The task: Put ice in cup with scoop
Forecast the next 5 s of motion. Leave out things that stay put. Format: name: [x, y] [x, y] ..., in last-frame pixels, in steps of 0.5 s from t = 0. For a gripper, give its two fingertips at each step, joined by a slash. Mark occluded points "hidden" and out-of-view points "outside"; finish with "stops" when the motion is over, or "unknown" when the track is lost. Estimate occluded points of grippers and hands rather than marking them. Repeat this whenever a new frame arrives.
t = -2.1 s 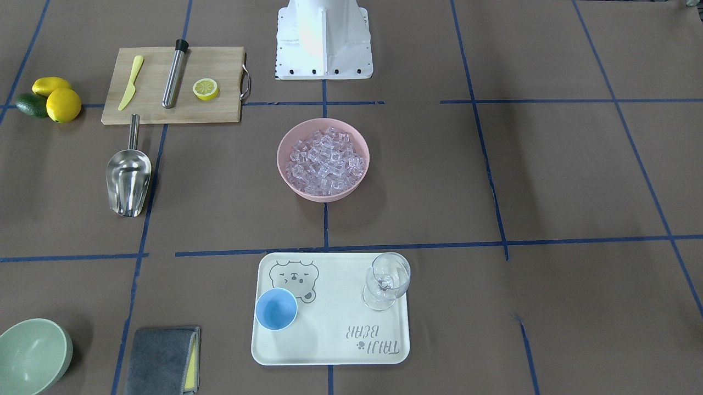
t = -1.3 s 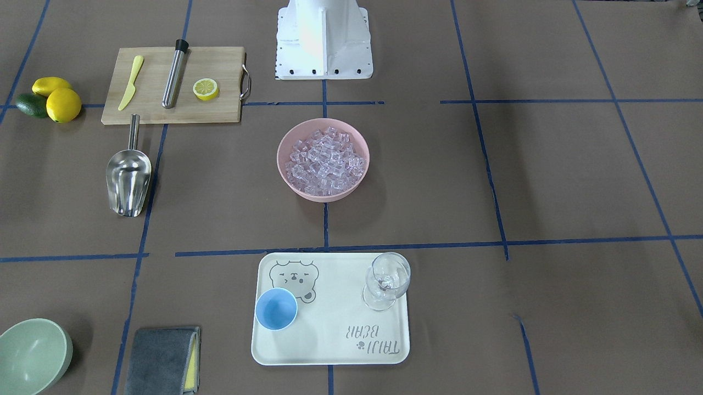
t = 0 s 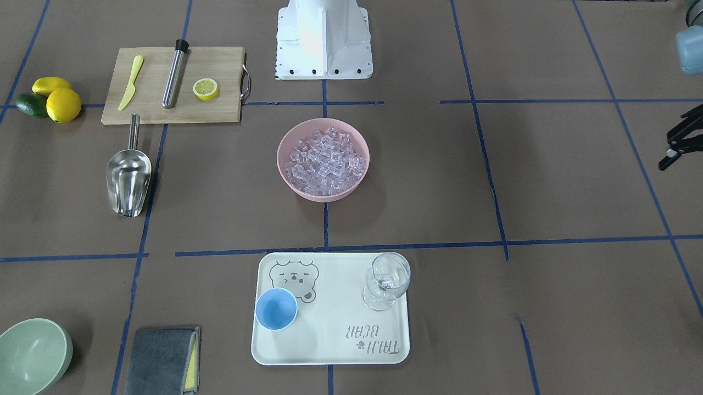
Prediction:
metal scoop: [129, 177] [129, 177] [129, 177] [129, 177] [129, 177] [129, 177] [129, 177] [129, 177] [130, 176] [144, 170] [158, 165]
robot's left gripper: outside/[663, 166] [594, 196]/[558, 162] [472, 191]/[451, 157] [411, 182]/[401, 149] [392, 186]/[386, 154] [387, 187]/[382, 156] stops
robot's right gripper: outside outside outside outside [66, 130]/[21, 136] [134, 125]/[94, 127] [157, 126]/[121, 126] [154, 130]/[123, 131] [147, 130]/[133, 130] [146, 127]/[137, 127] [146, 118]/[137, 120]

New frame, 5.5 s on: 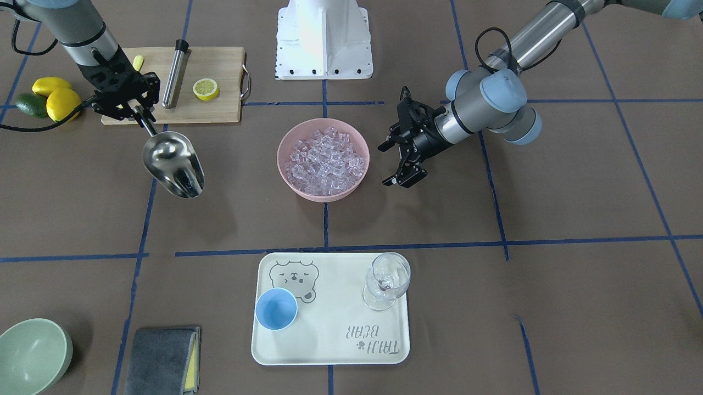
metal scoop: [171, 159] [219, 143] [247, 133] [262, 127] [271, 126] [280, 126] [289, 127] [299, 130] [309, 132] [311, 136] [311, 139]
robot's right gripper: [156, 121]/[148, 125] [188, 108]/[179, 114] [209, 81]/[200, 86] [215, 81]/[207, 87] [223, 86]/[217, 92] [237, 80]/[232, 87] [235, 73]/[229, 79] [255, 76]/[250, 82] [269, 93]/[264, 99] [272, 112]/[267, 118] [268, 119]/[264, 126]

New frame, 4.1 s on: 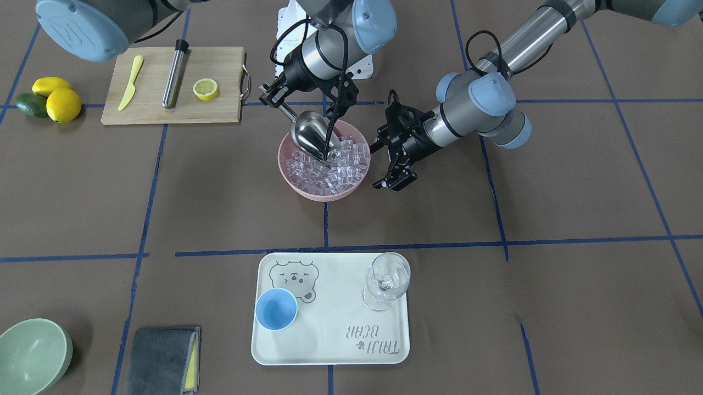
metal scoop: [311, 133] [311, 136] [311, 140] [311, 143] [302, 145] [292, 147] [276, 162] [250, 200] [234, 230] [231, 247] [231, 255]
portion of clear ice cubes: [331, 159] [332, 158] [333, 158] [335, 157] [324, 161] [313, 165] [294, 182] [264, 220] [245, 250] [242, 267] [242, 273]
robot's right gripper: [270, 96]/[266, 102] [272, 113]/[267, 120] [266, 119]/[261, 125] [263, 121]/[259, 127] [262, 118]/[257, 124] [257, 110]/[250, 116] [241, 114]/[232, 119] [220, 138]/[209, 141] [215, 170]/[204, 174] [204, 185]/[193, 190] [198, 194]/[187, 198]

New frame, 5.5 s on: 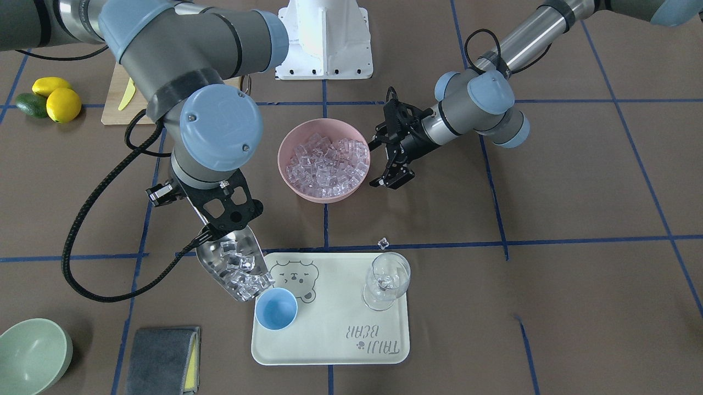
metal scoop: [232, 258] [228, 260] [226, 257] [226, 251] [218, 247] [196, 246] [158, 234] [95, 201] [77, 189] [87, 187] [113, 183]
portion of clear ice cubes: [242, 274] [260, 295] [270, 305] [275, 310] stops
robot's right gripper: [194, 188]/[184, 193] [187, 192]/[176, 198] [185, 185]/[174, 191] [178, 179]/[167, 186] [177, 178]/[166, 185] [179, 180]/[166, 186] [143, 150]/[130, 153] [106, 124]/[94, 125] [92, 127]/[82, 127] [111, 137]/[102, 138] [133, 135]/[125, 135]

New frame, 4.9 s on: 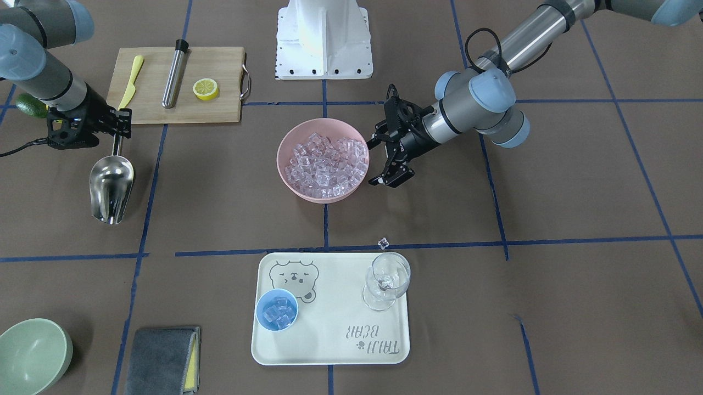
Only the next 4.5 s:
metal scoop: [112, 183] [119, 182] [126, 181] stops
robot's left gripper: [372, 187]/[366, 154] [372, 187]/[366, 154] [372, 187]/[366, 154] [375, 188]/[369, 155] [413, 207]/[401, 173] [528, 247]/[500, 214] [691, 244]/[641, 217] outside outside outside
robot's right gripper: [131, 135]/[122, 136] [142, 133]/[134, 134] [145, 136]/[115, 139] [106, 155]/[65, 161] [3, 163]/outside outside outside outside outside outside

